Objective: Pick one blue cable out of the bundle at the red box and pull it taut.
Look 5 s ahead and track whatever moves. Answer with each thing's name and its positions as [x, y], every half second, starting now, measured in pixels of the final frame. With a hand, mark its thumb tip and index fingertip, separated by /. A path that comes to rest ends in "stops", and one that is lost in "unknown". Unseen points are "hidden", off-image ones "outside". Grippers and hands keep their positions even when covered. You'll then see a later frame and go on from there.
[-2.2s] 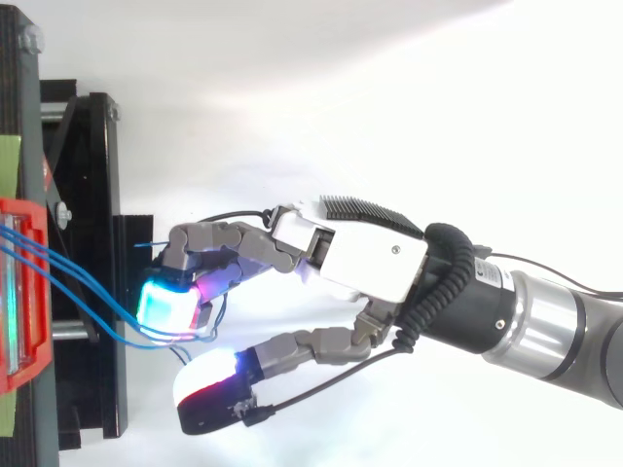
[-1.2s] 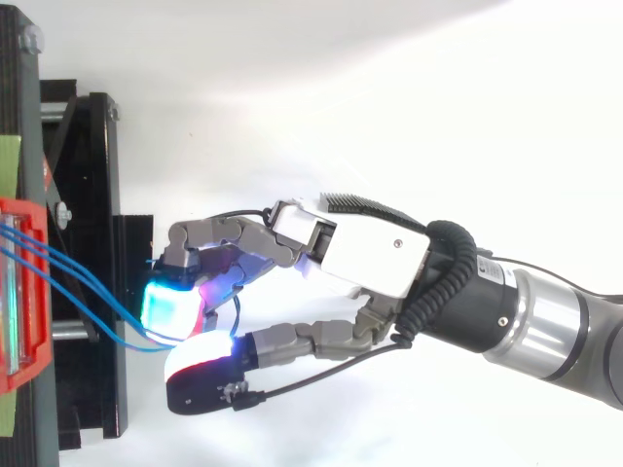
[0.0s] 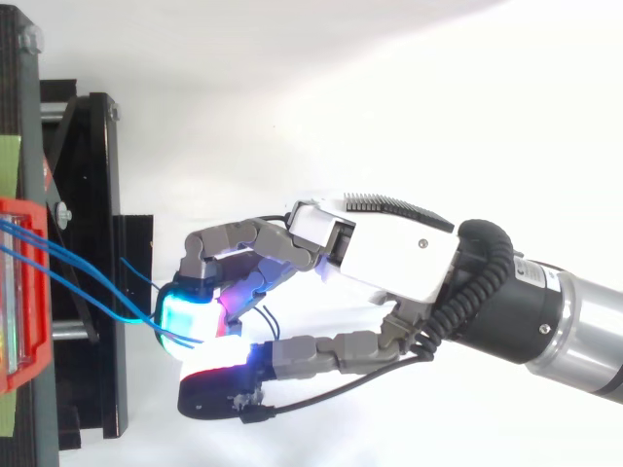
blue cable: [137, 310] [145, 308] [154, 307] [159, 310] [159, 311] [157, 307] [156, 305] [156, 312] [156, 311] [152, 301] [151, 297]
blue cable: [136, 312] [144, 309] [151, 307] [156, 310] [155, 325] [151, 336] [149, 338] [151, 343] [149, 338] stops
blue cable: [103, 308] [106, 295] [107, 297] [107, 294] [108, 292] stops
robot hand with glowing fingertips: [189, 360]/[185, 351] [198, 354]/[196, 343] [210, 352]/[207, 341] [216, 355]/[212, 343] [225, 373]/[219, 348] [232, 383]/[228, 352] [231, 385]/[230, 352] [224, 389]/[221, 351] [218, 378]/[221, 348] [216, 369]/[221, 346] [216, 367]/[222, 345]

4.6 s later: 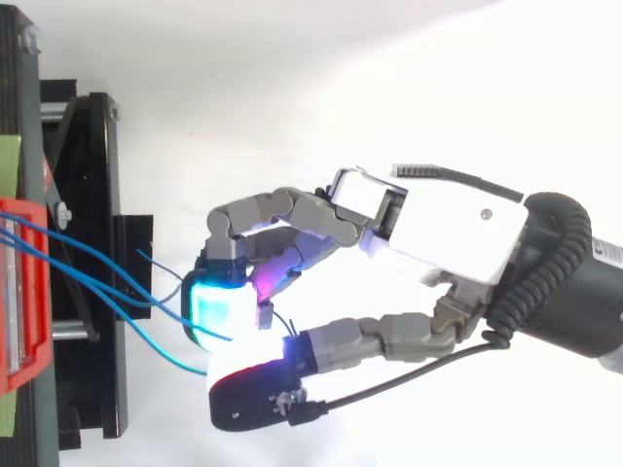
blue cable: [151, 299] [151, 297] [158, 287] [160, 283] [164, 284] [174, 273] [180, 257] [185, 241] stops
blue cable: [147, 340] [147, 339] [156, 332] [158, 331] [161, 329] [157, 350] [158, 356] [160, 362] stops
blue cable: [106, 288] [106, 288] [111, 290] [111, 290] [111, 289] [103, 301] stops
robot hand with glowing fingertips: [215, 368]/[221, 345] [216, 367]/[222, 344] [232, 356]/[237, 338] [234, 352]/[239, 336] [239, 348]/[245, 333] [286, 341]/[290, 329] [306, 331]/[307, 320] [325, 321]/[324, 310] [323, 323]/[322, 313] stops

